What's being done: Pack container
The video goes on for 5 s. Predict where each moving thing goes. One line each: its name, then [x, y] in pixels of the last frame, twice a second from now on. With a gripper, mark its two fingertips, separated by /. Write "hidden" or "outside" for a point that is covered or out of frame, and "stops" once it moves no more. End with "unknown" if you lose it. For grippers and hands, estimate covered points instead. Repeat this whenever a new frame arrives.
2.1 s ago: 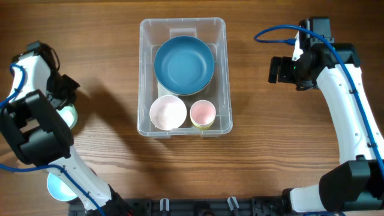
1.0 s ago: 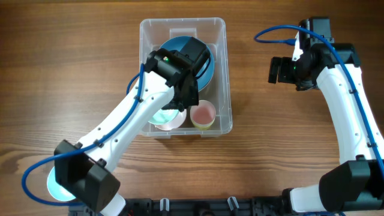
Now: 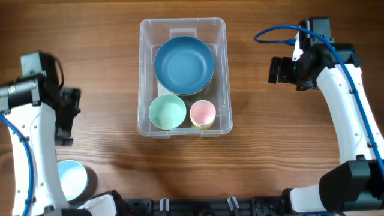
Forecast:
light blue bowl: [69, 181] [69, 179] [69, 178] [71, 171] [77, 143] [83, 115] [99, 99] [131, 101] [162, 103] [164, 106] [166, 109]
robot's left gripper: [67, 138]/[74, 105] [70, 173]/[67, 144] [75, 169]/[75, 149] [74, 162]/[74, 153] [69, 148]/[70, 144] [71, 125]/[71, 125] [126, 59]/[126, 59] [173, 93]/[173, 93] [180, 101]/[181, 102] [165, 92]/[178, 94] [78, 77]/[111, 62]
robot's right gripper: [272, 76]/[304, 80] [271, 76]/[303, 80] [271, 76]/[303, 80] [271, 76]/[303, 80] [271, 76]/[303, 80] [271, 76]/[303, 80] [271, 76]/[303, 80] [271, 76]/[303, 80] [271, 76]/[303, 80] [272, 76]/[302, 79] [254, 66]/[260, 65]

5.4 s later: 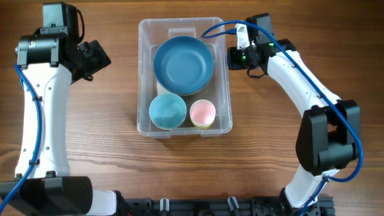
robot's left gripper: [70, 79]/[100, 62] [69, 72]/[99, 53] [65, 63]/[96, 45] [61, 92]/[93, 74] [75, 125]/[106, 110] [76, 125]/[106, 110] [76, 125]/[106, 110] [76, 125]/[107, 110] [76, 125]/[107, 110] [76, 125]/[106, 110] [84, 145]/[113, 131]
robot's right gripper: [226, 60]/[231, 59] [229, 51]/[255, 50] [262, 27]/[297, 31] [287, 44]/[325, 53] [287, 101]/[322, 109] [285, 109]/[319, 116] [266, 126]/[301, 118] [263, 113]/[297, 105] [260, 116]/[293, 108] stops

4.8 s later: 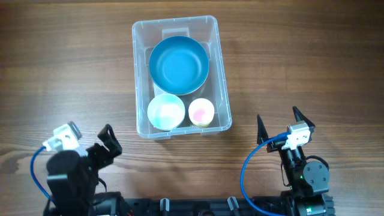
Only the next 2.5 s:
robot's left gripper: [78, 139]/[108, 125] [86, 126]/[116, 118] [93, 115]/[126, 115] [93, 115]/[126, 114] [97, 114]/[130, 115] [97, 114]/[130, 115]

